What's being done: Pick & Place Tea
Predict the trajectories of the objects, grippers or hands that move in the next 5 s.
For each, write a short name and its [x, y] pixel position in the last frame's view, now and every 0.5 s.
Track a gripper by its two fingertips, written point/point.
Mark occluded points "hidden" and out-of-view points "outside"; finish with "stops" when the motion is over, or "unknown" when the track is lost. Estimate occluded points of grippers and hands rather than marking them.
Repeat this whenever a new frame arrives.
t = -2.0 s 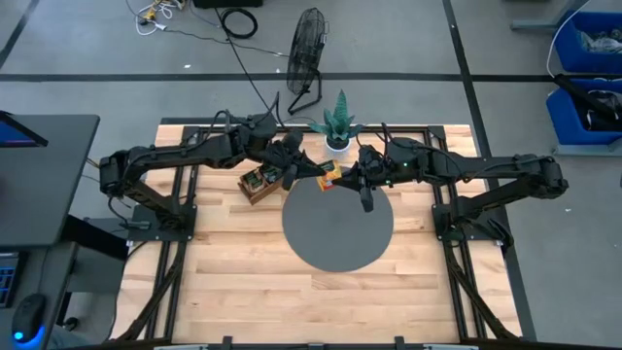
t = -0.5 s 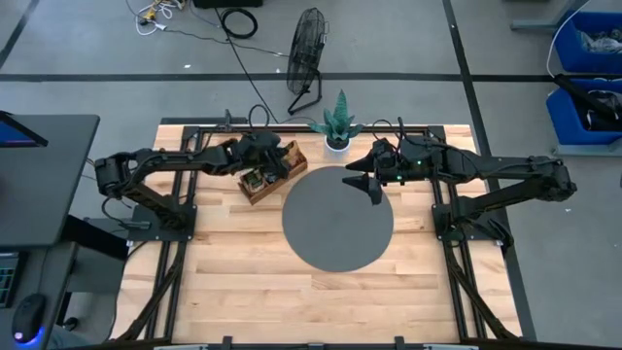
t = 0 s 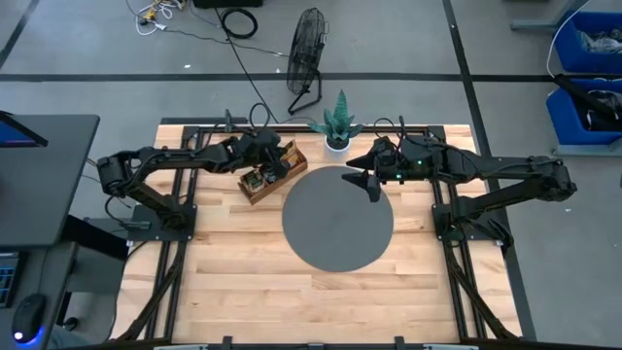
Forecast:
robot's left gripper: [287, 151]/[287, 151] [288, 153]/[288, 153] [287, 153]/[287, 153] [288, 156]/[288, 156] [289, 158]/[289, 158] [286, 156]/[290, 160] [285, 146]/[293, 154] [287, 147]/[288, 149] [286, 172]/[286, 172] [266, 175]/[266, 175] [231, 176]/[231, 176]
robot's right gripper: [341, 176]/[346, 164] [341, 176]/[346, 164] [341, 176]/[346, 164] [341, 176]/[346, 164] [341, 175]/[346, 163] [341, 175]/[346, 163] [341, 175]/[346, 163] [346, 170]/[347, 169] [366, 168]/[366, 168] [371, 169]/[371, 169] [371, 169]/[371, 169]

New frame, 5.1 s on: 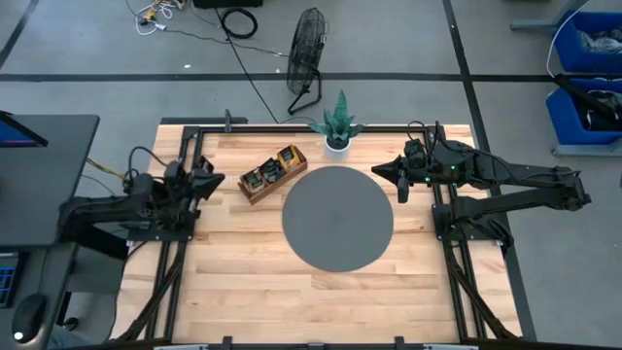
robot's left gripper: [226, 176]/[226, 176] [222, 179]/[222, 179] [236, 187]/[236, 187] [242, 193]/[242, 193] [244, 199]/[244, 199] stops
robot's right gripper: [371, 169]/[371, 169] [372, 171]/[372, 171] [372, 172]/[372, 172] [374, 175]/[374, 175] [379, 177]/[379, 177] [392, 173]/[392, 173] [414, 173]/[414, 173] [416, 180]/[416, 180] [401, 194]/[401, 194] [388, 203]/[388, 203] [388, 203]/[388, 203]

